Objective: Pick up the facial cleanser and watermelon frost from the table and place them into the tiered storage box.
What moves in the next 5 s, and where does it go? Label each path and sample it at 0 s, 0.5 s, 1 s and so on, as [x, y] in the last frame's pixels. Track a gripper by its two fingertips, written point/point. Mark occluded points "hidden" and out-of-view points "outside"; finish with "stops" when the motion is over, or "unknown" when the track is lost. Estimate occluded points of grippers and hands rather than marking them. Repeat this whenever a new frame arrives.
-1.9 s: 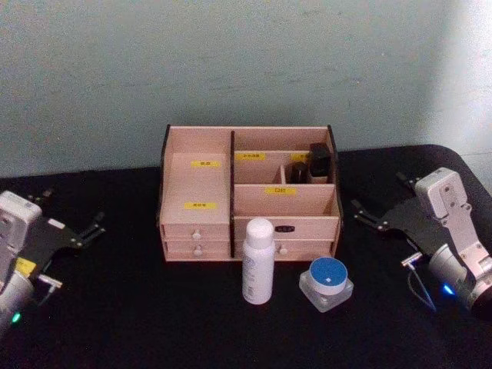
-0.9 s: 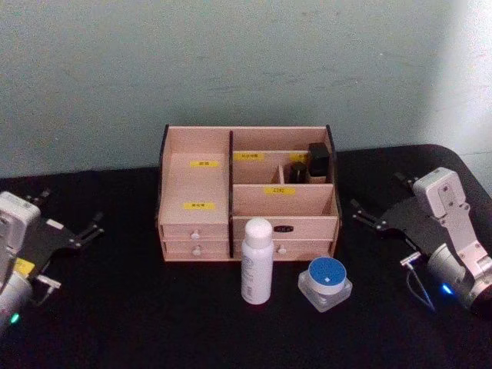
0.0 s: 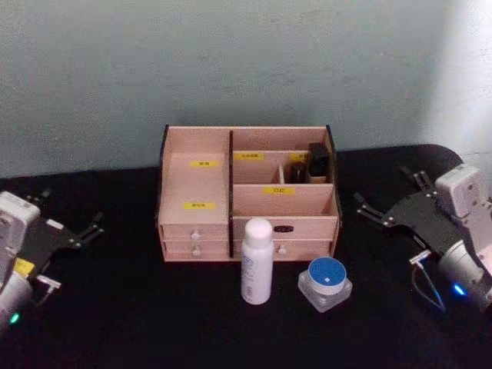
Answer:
robot's right gripper: [359, 197]/[401, 170] [333, 225]/[370, 190] [294, 272]/[321, 232] [269, 283]/[294, 244] [251, 275]/[276, 237] [243, 264]/[269, 228] [242, 264]/[268, 229] [239, 267]/[265, 232] [239, 267]/[265, 232] [240, 264]/[263, 234] [244, 259]/[259, 238]

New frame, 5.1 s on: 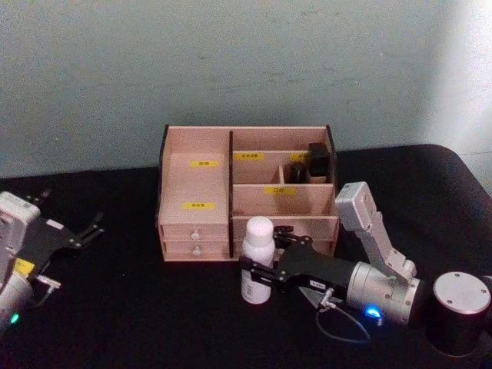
white spray bottle: [258, 260] [260, 255] [263, 220] [265, 167] [266, 139] [265, 140] [266, 151] [267, 157] [266, 161] stops
robot's right gripper: [244, 259]/[259, 238] [245, 257]/[260, 235] [250, 224]/[266, 202] [253, 148]/[273, 130] [253, 128]/[274, 113] [250, 134]/[271, 119] [252, 147]/[272, 132] [253, 157]/[273, 143] [254, 157]/[273, 143] [250, 159]/[277, 140] [247, 161]/[281, 137]

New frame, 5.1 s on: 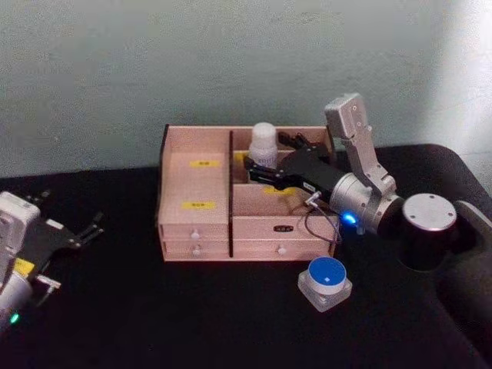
robot's right gripper: [247, 160]/[281, 135] [263, 161]/[296, 132] [295, 191]/[327, 157] [311, 248]/[338, 211] [312, 274]/[338, 238] [312, 280]/[338, 245] [313, 283]/[339, 249] [314, 287]/[339, 253] stops

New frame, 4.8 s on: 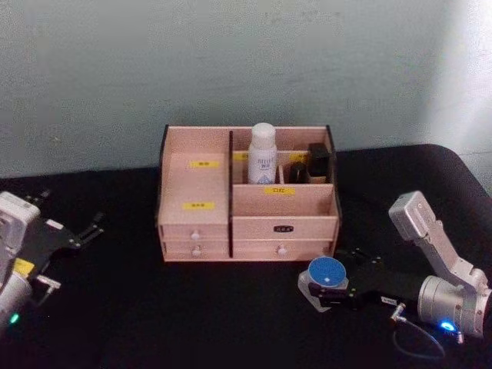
clear jar with blue lid: [325, 284] [326, 282] [325, 284] [314, 279] [276, 238] [244, 202] [216, 180] [204, 173] [203, 173] stops
robot's right gripper: [313, 287]/[339, 255] [315, 282]/[334, 259] [315, 284]/[333, 260] [305, 280]/[321, 254] [268, 242]/[285, 215] [232, 200]/[250, 174] [203, 178]/[223, 154] [189, 172]/[210, 151] stops

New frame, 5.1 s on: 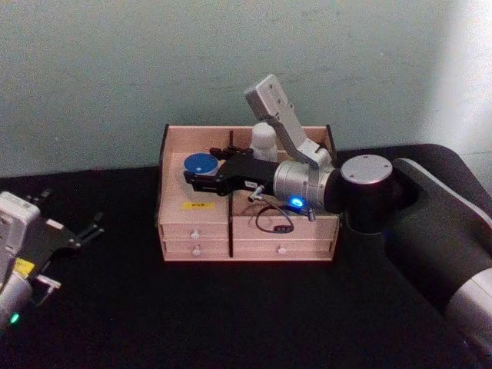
robot's right gripper: [189, 175]/[212, 153] [186, 177]/[215, 150] [198, 176]/[227, 145] [259, 223]/[282, 184] [352, 169]/[394, 145] [375, 185]/[421, 170] [361, 202]/[405, 186] stops

